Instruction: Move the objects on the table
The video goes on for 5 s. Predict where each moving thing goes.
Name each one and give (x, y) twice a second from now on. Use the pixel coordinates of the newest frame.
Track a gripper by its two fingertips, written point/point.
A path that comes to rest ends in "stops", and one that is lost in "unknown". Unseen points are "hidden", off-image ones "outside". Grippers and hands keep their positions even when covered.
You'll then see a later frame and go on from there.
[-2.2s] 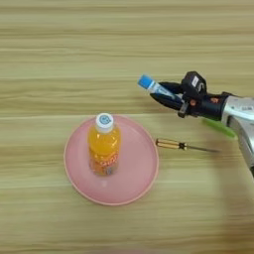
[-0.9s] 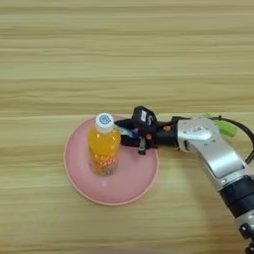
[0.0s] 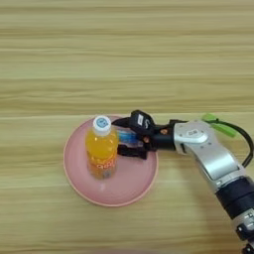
orange juice bottle: (102, 148) (102, 148) (102, 148) (102, 148) (102, 148) (102, 148) (103, 140) (104, 132) (116, 103) (141, 62) (147, 73)
black robot gripper: (107, 147)/(112, 123) (108, 134)/(117, 101) (108, 112)/(122, 74) (102, 117)/(114, 71) (93, 144)/(99, 90) (93, 160)/(98, 114) (92, 152)/(98, 111) (91, 142)/(98, 107) (100, 111)/(112, 83) (125, 64)/(144, 44) (132, 72)/(152, 58)

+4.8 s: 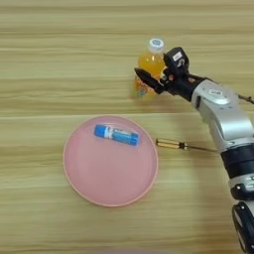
orange juice bottle: (150, 69) (142, 80) stops
black robot gripper: (134, 69)/(154, 54) (128, 79)/(147, 65) (127, 66)/(150, 47) (125, 52)/(153, 30) (123, 39)/(155, 12) (104, 68)/(129, 26) (104, 133)/(112, 93) (108, 149)/(115, 113) (109, 157)/(116, 125) (108, 156)/(115, 129) (109, 152)/(114, 133)

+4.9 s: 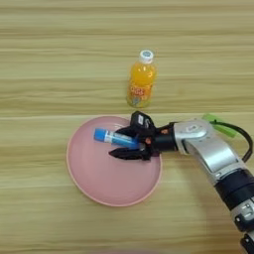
blue glue stick: (117, 139) (117, 140) (119, 135) (121, 112) (132, 104) (142, 103) (143, 113) (145, 121) (145, 124) stops
pink plate: (114, 161) (116, 163) (118, 164) (118, 164) (118, 164) (118, 164) (118, 164) (117, 165) (115, 167) stops
black robot gripper: (108, 153)/(114, 133) (110, 148)/(114, 134) (112, 142)/(115, 129) (114, 117)/(119, 105) (124, 108)/(130, 96) (134, 106)/(140, 96) (137, 116)/(142, 106) (139, 124)/(144, 113) (137, 124)/(144, 108) (148, 131)/(157, 107) (161, 146)/(171, 116)

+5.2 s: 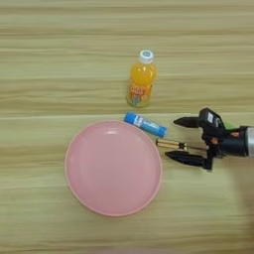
blue glue stick: (145, 125) (145, 125) (145, 125) (145, 125) (147, 119) (148, 115) stops
yellow-handled screwdriver: (187, 146) (187, 146) (186, 147) (185, 147) (184, 147) (161, 130) (123, 139) (117, 158) (119, 164) stops
black robot gripper: (164, 153)/(173, 122) (166, 158)/(173, 132) (167, 153)/(172, 135) (167, 148)/(170, 139) (167, 148)/(170, 139) (143, 131)/(146, 119) (106, 141)/(108, 130) (100, 162)/(101, 151) (102, 154)/(105, 137) (134, 123)/(142, 94) (185, 113)/(199, 83)

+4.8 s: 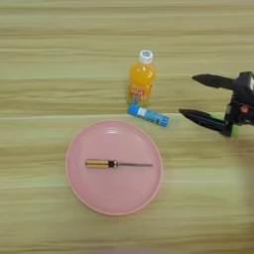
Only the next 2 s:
black robot gripper: (179, 110)/(192, 78) (193, 118)/(209, 92) (202, 127)/(220, 106) (203, 134)/(222, 115) (205, 134)/(220, 118)

